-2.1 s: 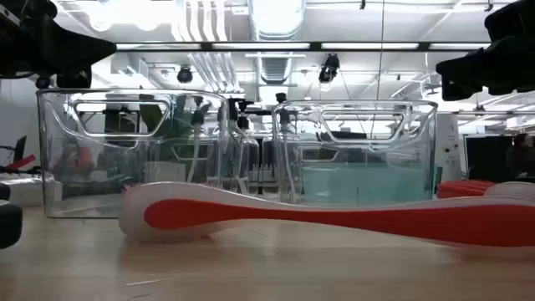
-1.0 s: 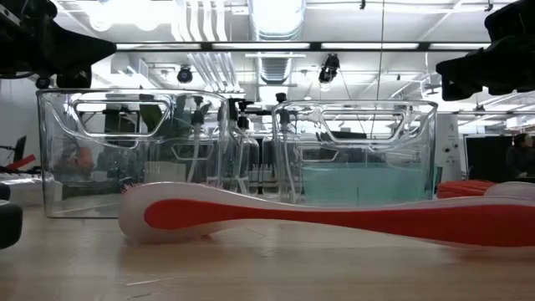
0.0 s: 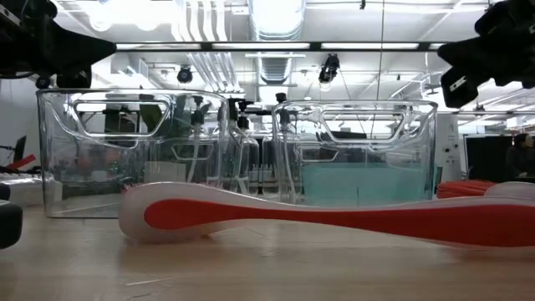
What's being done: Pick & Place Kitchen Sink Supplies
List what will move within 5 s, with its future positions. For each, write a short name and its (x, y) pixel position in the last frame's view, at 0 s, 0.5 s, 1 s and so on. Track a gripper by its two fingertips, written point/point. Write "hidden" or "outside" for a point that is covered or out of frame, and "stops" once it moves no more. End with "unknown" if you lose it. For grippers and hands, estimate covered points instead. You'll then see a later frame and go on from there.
light blue sponge: hidden hidden hidden hidden hidden hidden hidden hidden hidden (365, 115) (357, 148)
robot's right gripper: (439, 52)/(438, 52) (452, 53)/(436, 70) (471, 63)/(438, 86) (516, 117)/(476, 135) (513, 185)/(486, 189) (512, 212)/(485, 207) (499, 204)/(497, 204) (478, 151)/(478, 151) (401, 99)/(401, 99) (357, 107)/(357, 107) (364, 149)/(364, 149)

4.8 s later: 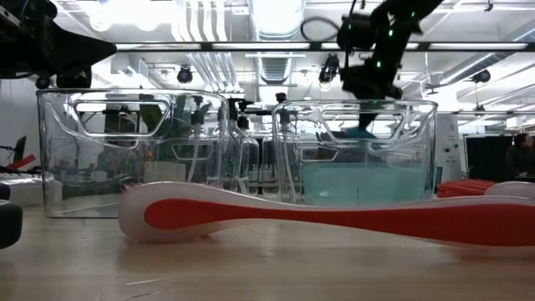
light blue sponge: (356, 135) (358, 167) hidden hidden hidden hidden hidden hidden hidden hidden hidden
dark blue sponge: hidden hidden hidden hidden hidden hidden hidden hidden hidden (508, 166) (466, 144)
robot's right gripper: (361, 130)/(361, 130) (365, 165)/(365, 165) (363, 167)/(365, 165) (364, 139)/(371, 139) (400, 110)/(408, 118) (482, 118)/(492, 130) outside outside outside outside (459, 131)/(459, 131)

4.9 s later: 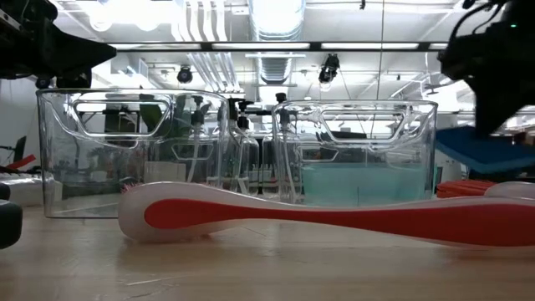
dark blue sponge: (485, 149) (393, 123) (385, 128) (383, 154) hidden hidden hidden hidden hidden hidden hidden
robot's right gripper: (478, 137)/(478, 138) (401, 117)/(402, 117) (390, 125)/(390, 125) (385, 151)/(386, 151) (380, 153)/(391, 157) (366, 109)/(379, 121) (389, 70)/(395, 90) (474, 28)/(467, 67) outside outside outside

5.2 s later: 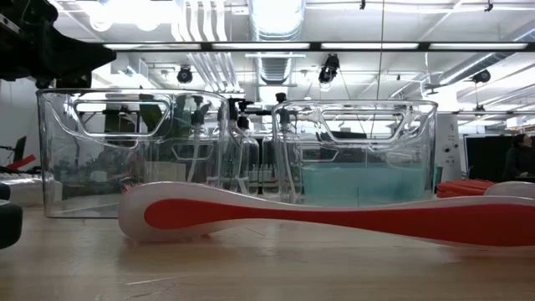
dark blue sponge: hidden hidden hidden (527, 84) (465, 71) (398, 75) (373, 108) (368, 161) (368, 167) hidden hidden
robot's right gripper: outside outside outside outside (462, 55)/(462, 55) (399, 64)/(399, 64) (376, 101)/(376, 101) (373, 153)/(374, 153) (372, 158)/(373, 158) (367, 156)/(378, 156) (351, 116)/(363, 119)

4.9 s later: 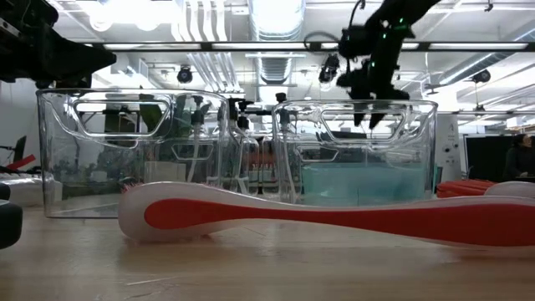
robot's left gripper: (111, 61)/(111, 60) (111, 61)/(111, 60) (112, 48)/(111, 48) (98, 2)/outside outside outside outside outside outside outside outside
robot's right gripper: (356, 125)/(369, 128) (345, 82)/(346, 82) (345, 54)/(345, 54) (349, 59)/(349, 59) (356, 76)/(356, 76) stops

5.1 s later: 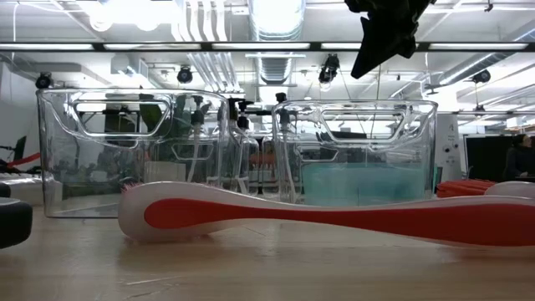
light blue sponge: hidden hidden (81, 3) (140, 7) (172, 5) (193, 3) (242, 17) (332, 40) (355, 88) (361, 120) (356, 149)
robot's right gripper: (354, 77)/(354, 77) (344, 36)/(344, 36) outside outside outside outside outside (336, 29)/(337, 29) (364, 75)/(364, 75) (359, 116)/(359, 116) (365, 140)/(365, 139)

